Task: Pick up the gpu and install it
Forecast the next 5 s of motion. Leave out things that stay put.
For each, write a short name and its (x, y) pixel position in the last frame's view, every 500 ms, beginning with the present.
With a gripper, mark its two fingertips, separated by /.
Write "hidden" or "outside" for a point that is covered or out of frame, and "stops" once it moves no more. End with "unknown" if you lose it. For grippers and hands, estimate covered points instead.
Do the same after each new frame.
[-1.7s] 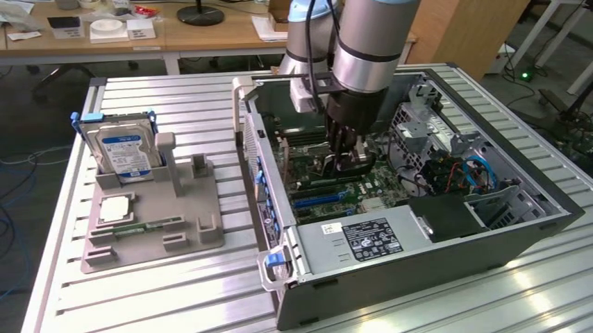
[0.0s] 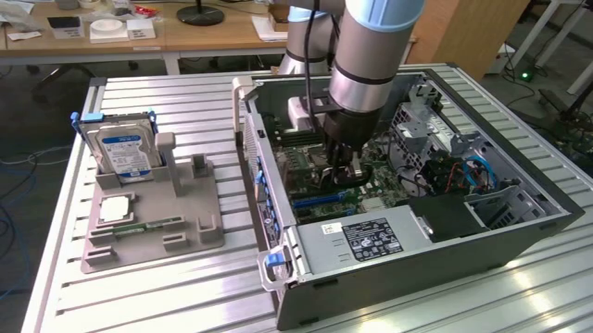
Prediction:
black graphics card: (344, 178) (342, 179) (341, 180) (340, 181) (339, 182) (337, 182) stops
gripper: (331, 179)/(334, 186) (329, 179)/(332, 187) (328, 180)/(331, 188) (327, 182)/(330, 190) (326, 183)/(329, 191) (325, 184)/(328, 192) stops

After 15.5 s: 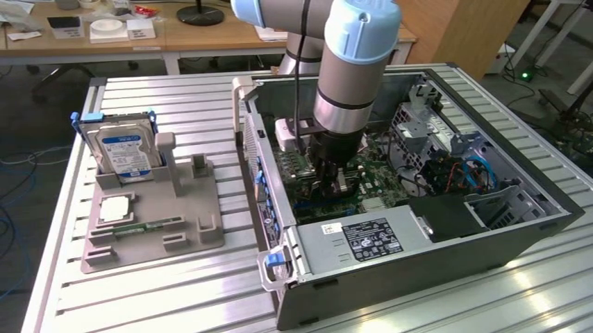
gripper: (319, 191)/(322, 199) (319, 191)/(322, 199) (319, 191)/(322, 199) (319, 192)/(322, 199) (319, 191)/(322, 200) (319, 188)/(323, 199) (321, 182)/(325, 193) (323, 174)/(327, 185) (323, 172)/(328, 183) (325, 176)/(327, 180) (326, 178)/(326, 178)

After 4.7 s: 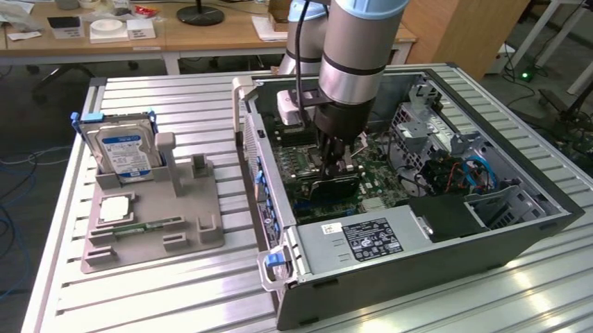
gripper: (326, 178)/(326, 178) (326, 178)/(326, 178) (326, 178)/(326, 178) (326, 178)/(326, 178) (322, 178)/(322, 178) (320, 176)/(320, 176) (319, 173)/(319, 173) (317, 173)/(317, 173) (312, 174)/(312, 174) (304, 174)/(304, 174) (298, 174)/(298, 174)

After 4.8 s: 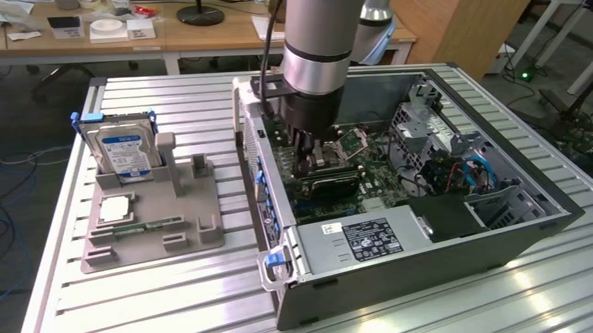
gripper: (300, 174)/(300, 175) (296, 173)/(296, 173) (291, 172)/(291, 172) (286, 172)/(286, 172) stops

